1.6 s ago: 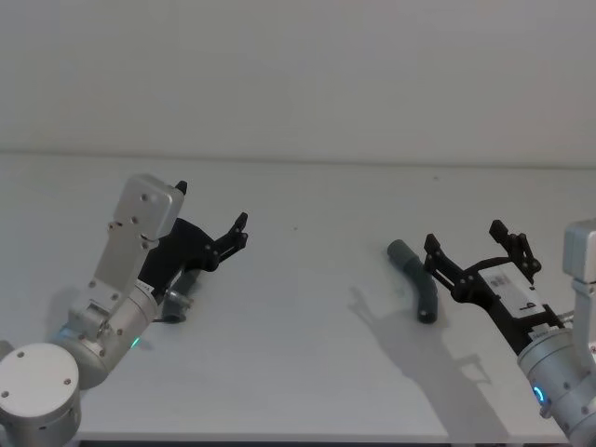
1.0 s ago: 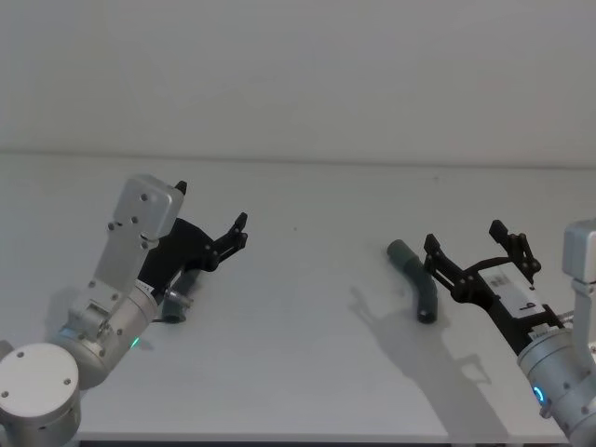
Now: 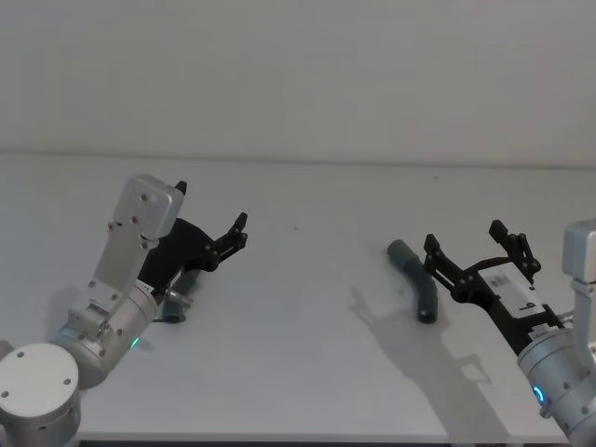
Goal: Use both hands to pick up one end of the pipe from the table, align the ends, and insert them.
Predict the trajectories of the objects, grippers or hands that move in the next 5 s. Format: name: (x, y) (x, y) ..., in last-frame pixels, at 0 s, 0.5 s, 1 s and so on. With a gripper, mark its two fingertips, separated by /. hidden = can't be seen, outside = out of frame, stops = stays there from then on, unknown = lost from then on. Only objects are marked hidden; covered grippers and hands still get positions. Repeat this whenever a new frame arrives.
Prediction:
robot's left gripper: (183, 181)/(242, 214) (181, 187)/(239, 219) (156, 208)/(215, 234) (134, 231)/(193, 254) (131, 240)/(189, 262) (133, 237)/(191, 256) (137, 241)/(195, 257) (143, 246)/(198, 262) (152, 247)/(207, 264) (159, 253)/(213, 269) (159, 260)/(212, 275)

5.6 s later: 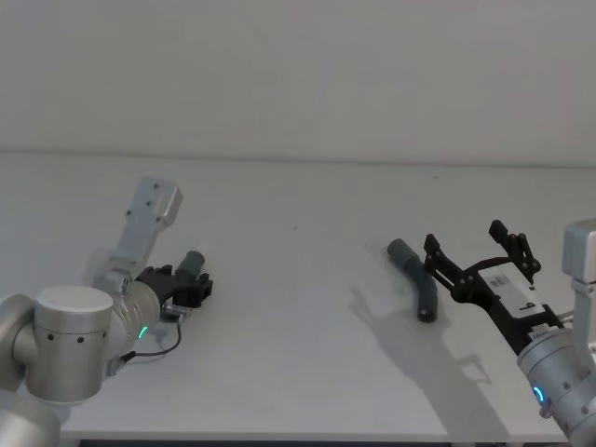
robot's right gripper: (433, 243)/(495, 228) (433, 243)/(495, 229) (431, 245)/(493, 229) (417, 248)/(477, 229) (402, 248)/(458, 226) (400, 256)/(453, 236) (397, 268)/(449, 249) (392, 280)/(442, 262) (389, 284)/(440, 267) (390, 288)/(439, 272) (390, 293)/(440, 278)

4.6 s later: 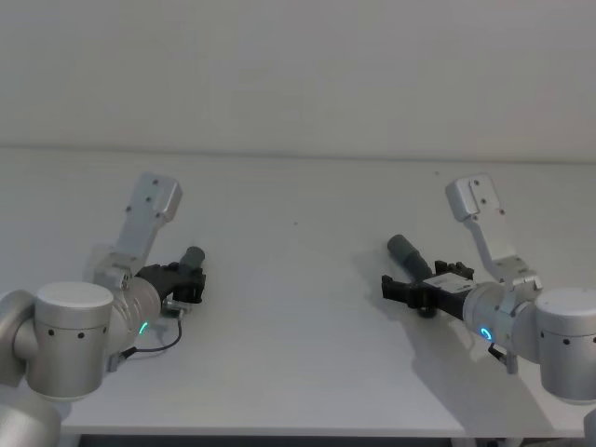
gray hose with white connector: (183, 278) (183, 278) (183, 278) (183, 280) (186, 280) (199, 268) (205, 249) (212, 257) (220, 266) (230, 274) (238, 281)
gray hose with wide socket: (417, 275) (417, 275) (417, 275) (412, 280) (407, 282) (406, 271) (407, 254) (408, 272) (409, 290) (395, 293) (382, 293)
robot's left gripper: (176, 269)/(195, 274) (176, 269)/(195, 274) (176, 269)/(194, 274) (176, 269)/(195, 274) (176, 269)/(195, 274) (194, 253)/(213, 260) (195, 229)/(214, 237) (202, 237)/(220, 248) (217, 248)/(232, 263) (230, 259)/(242, 276) (238, 265)/(248, 283)
robot's right gripper: (390, 289)/(440, 274) (391, 294)/(440, 278) (395, 294)/(435, 281) (407, 291)/(424, 286) (409, 290)/(423, 286) (407, 278)/(421, 273) (411, 256)/(424, 248) (424, 269)/(434, 257) (420, 295)/(427, 280) (403, 304)/(409, 288) (391, 300)/(396, 284)

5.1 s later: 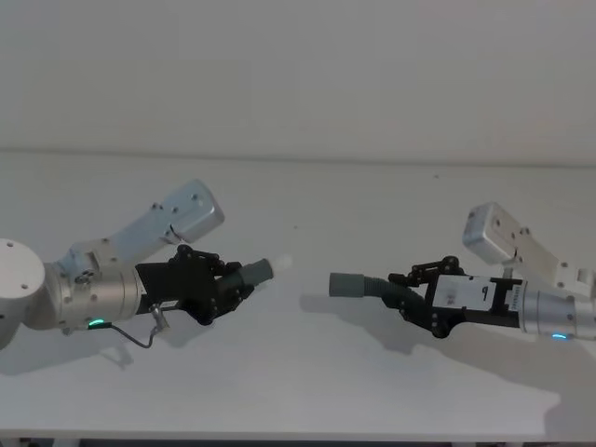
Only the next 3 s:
gray hose with white connector: (239, 281) (244, 285) (246, 287) (250, 286) (251, 287) stops
gray hose with wide socket: (380, 292) (371, 291) (367, 288) (362, 284) (357, 282) (352, 283) (350, 284)
robot's left gripper: (240, 266)/(249, 284) (245, 269)/(253, 288) (248, 273)/(256, 292) (252, 277)/(260, 296) (253, 279)/(261, 299) (253, 280)/(261, 299) (256, 285)/(263, 304)
robot's right gripper: (388, 299)/(394, 283) (379, 297)/(384, 281) (375, 295)/(380, 279) (371, 295)/(375, 279) (366, 293)/(371, 277) (361, 294)/(365, 278) (357, 295)/(361, 279)

